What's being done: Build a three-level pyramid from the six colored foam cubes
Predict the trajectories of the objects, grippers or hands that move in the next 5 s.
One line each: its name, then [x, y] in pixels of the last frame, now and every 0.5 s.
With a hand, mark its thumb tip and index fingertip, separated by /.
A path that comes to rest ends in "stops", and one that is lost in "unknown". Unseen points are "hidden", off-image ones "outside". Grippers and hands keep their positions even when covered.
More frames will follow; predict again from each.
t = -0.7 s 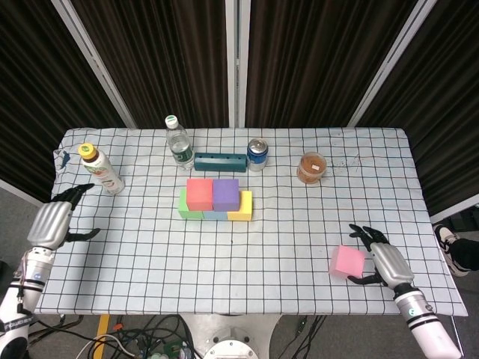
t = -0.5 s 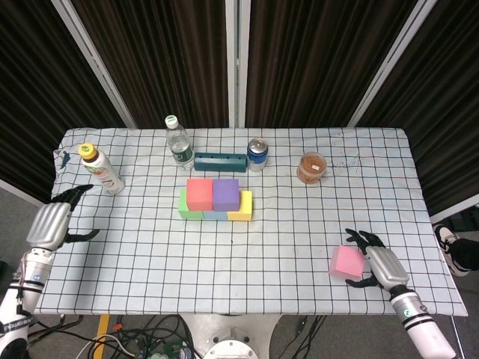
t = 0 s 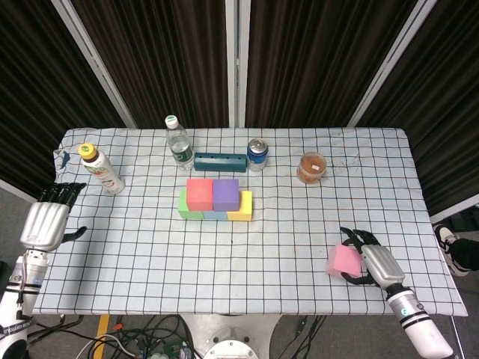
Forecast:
pink foam cube: [344, 262] [294, 234] [248, 206] [224, 187] [209, 183] stops
left robot hand: [86, 228]/[87, 184] [84, 235]/[82, 190] [83, 239]/[79, 195] stops
right robot hand: [342, 274]/[343, 243] [294, 246]/[288, 215] [250, 219]/[239, 187] [223, 199]/[214, 167] [207, 193]/[199, 162] [204, 193]/[198, 162] [206, 193]/[200, 162] [207, 194]/[201, 162] [210, 195]/[200, 156] [210, 195]/[196, 148] [209, 195]/[195, 147]

